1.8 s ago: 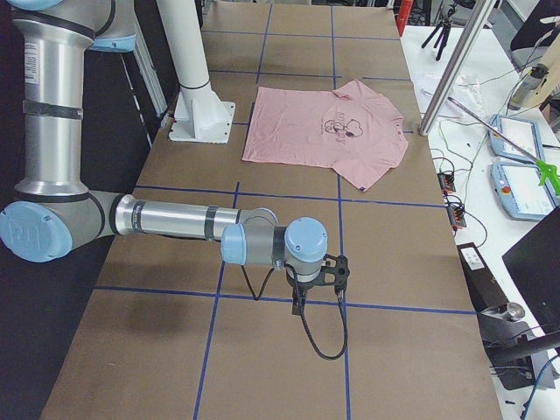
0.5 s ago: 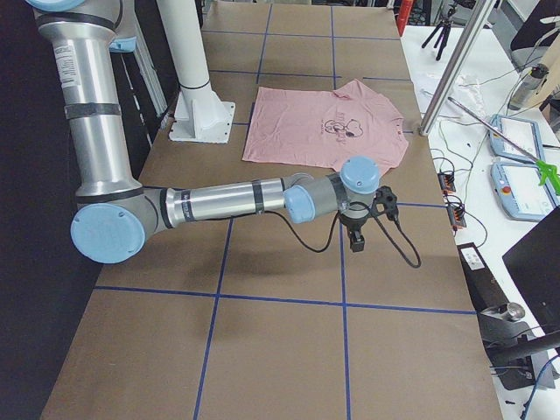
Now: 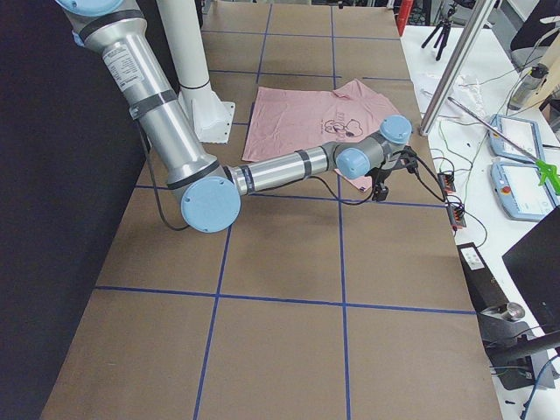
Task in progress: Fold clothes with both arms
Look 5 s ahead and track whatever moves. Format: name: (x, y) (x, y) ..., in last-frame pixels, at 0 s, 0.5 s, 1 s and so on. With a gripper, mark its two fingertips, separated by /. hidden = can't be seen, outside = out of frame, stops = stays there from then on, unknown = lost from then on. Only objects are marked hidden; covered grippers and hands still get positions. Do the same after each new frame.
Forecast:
robot's left gripper: (347, 5)/(340, 11) (348, 7)/(343, 13) (348, 7)/(343, 13) (348, 7)/(343, 13) (348, 8)/(343, 13) (348, 8)/(343, 13) (348, 8)/(343, 13) (348, 8)/(343, 13) (348, 7)/(343, 13) (348, 7)/(344, 13) (349, 21)/(345, 26)
robot's right gripper: (367, 178)/(374, 200) (368, 173)/(372, 192) (363, 176)/(367, 193) (360, 181)/(364, 198) (361, 182)/(364, 194) (365, 184)/(365, 185) (366, 169)/(367, 169) (364, 146)/(364, 146) (368, 135)/(368, 135) (365, 126)/(368, 135) (362, 118)/(363, 135)

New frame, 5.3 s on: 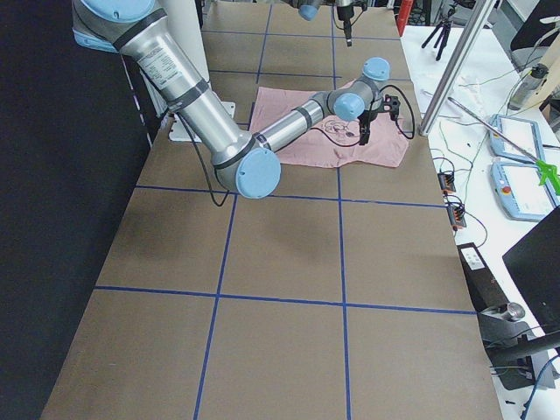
robot's left gripper: (349, 41)/(349, 48) (355, 63)/(357, 71) (355, 74)/(356, 82) (355, 78)/(356, 85) (355, 82)/(356, 85) (355, 82)/(355, 82) (363, 84)/(363, 84) (364, 101)/(364, 101) (357, 93)/(360, 98) (332, 72)/(334, 77) (311, 58)/(312, 63)
robot's right gripper: (360, 126)/(361, 144) (361, 150)/(365, 170) (360, 155)/(365, 175) (359, 159)/(363, 179) (359, 160)/(363, 180) (359, 160)/(363, 180) (359, 160)/(363, 180) (357, 157)/(361, 177) (354, 156)/(358, 176) (326, 153)/(326, 172) (278, 149)/(274, 167)

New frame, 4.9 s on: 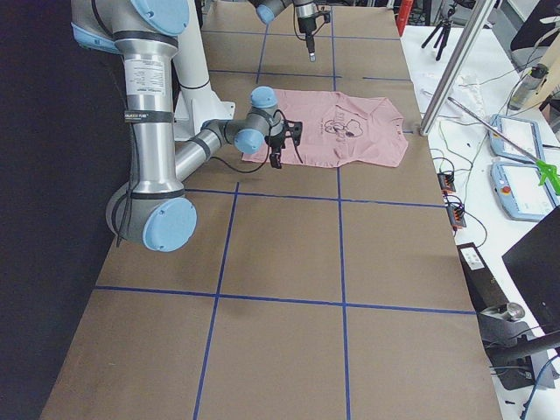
robot's left gripper: (312, 58)/(313, 63) (309, 57)/(310, 63) (309, 58)/(310, 63) (309, 58)/(309, 63) (309, 58)/(309, 63) (309, 58)/(309, 63) (309, 58)/(309, 63) (308, 58)/(309, 63) (308, 58)/(309, 63) (307, 59)/(308, 65) (285, 70)/(289, 75)
robot's right gripper: (284, 150)/(281, 168) (253, 149)/(248, 166) (248, 147)/(244, 163) (248, 149)/(244, 164) (248, 151)/(244, 165) (250, 151)/(246, 165) (250, 152)/(246, 165) (250, 152)/(246, 164) (249, 157)/(248, 160) (250, 154)/(250, 154) (252, 147)/(252, 148)

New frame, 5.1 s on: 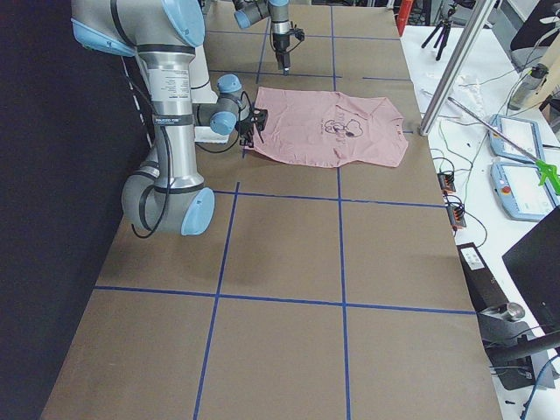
pink printed T-shirt: (325, 129) (325, 129) (325, 129) (325, 129) (325, 129) (325, 129) (325, 128) (315, 125) (303, 123) (305, 125) (319, 127)
robot's left gripper: (281, 71)/(286, 77) (262, 83)/(268, 90) (256, 85)/(263, 94) (257, 86)/(263, 95) (259, 86)/(265, 95) (261, 89)/(264, 93) (262, 89)/(262, 90) (258, 80)/(258, 80) (243, 65)/(243, 66) (250, 63)/(250, 64) (291, 66)/(291, 66)
robot's right gripper: (252, 147)/(252, 147) (253, 146)/(253, 146) (253, 146)/(253, 146) (253, 145)/(253, 145) (253, 144)/(253, 145) (253, 144)/(253, 145) (253, 144)/(253, 144) (246, 139)/(246, 139) (226, 134)/(225, 134) (246, 129)/(246, 129) (297, 138)/(297, 138)

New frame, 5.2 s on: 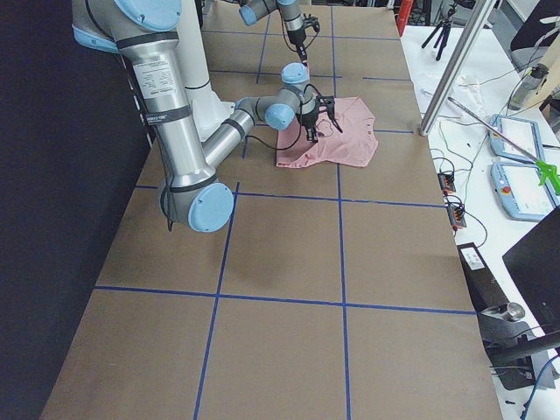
pink printed T-shirt: (325, 128) (331, 128) (334, 128) stops
robot's left gripper: (305, 68)/(305, 68) (336, 75)/(336, 75) (350, 80)/(351, 80) (355, 84)/(355, 85) (355, 84)/(356, 86) (352, 76)/(357, 83) (350, 71)/(356, 78) stops
robot's right gripper: (315, 142)/(315, 142) (346, 146)/(346, 146) (369, 156)/(369, 156) (373, 153)/(373, 154) (372, 151)/(372, 157) (356, 148)/(358, 165) (326, 147)/(324, 164) (313, 153)/(310, 169) (306, 156)/(303, 171) (305, 159)/(302, 173) (303, 164)/(302, 169)

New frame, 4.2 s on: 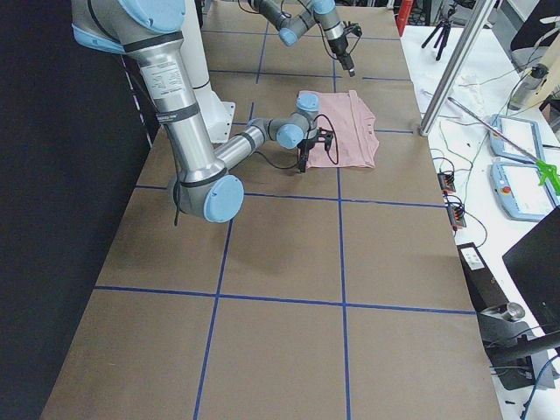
pink printed T-shirt: (337, 129) (337, 131) (338, 132) (325, 136) (302, 143) (281, 150) stops
robot's left gripper: (346, 71)/(352, 77) (346, 71)/(352, 77) (346, 71)/(352, 77) (346, 70)/(352, 76) (345, 70)/(351, 76) (338, 73)/(344, 79) (306, 87)/(313, 94) (282, 101)/(290, 110) (282, 103)/(290, 111) (286, 106)/(289, 109) (294, 104)/(294, 104)
robot's right gripper: (305, 156)/(302, 172) (304, 163)/(302, 171) (302, 165)/(302, 166) (284, 164)/(284, 165) (235, 160)/(235, 160) (222, 145)/(219, 153) (251, 130)/(244, 147) (272, 125)/(264, 143) stops

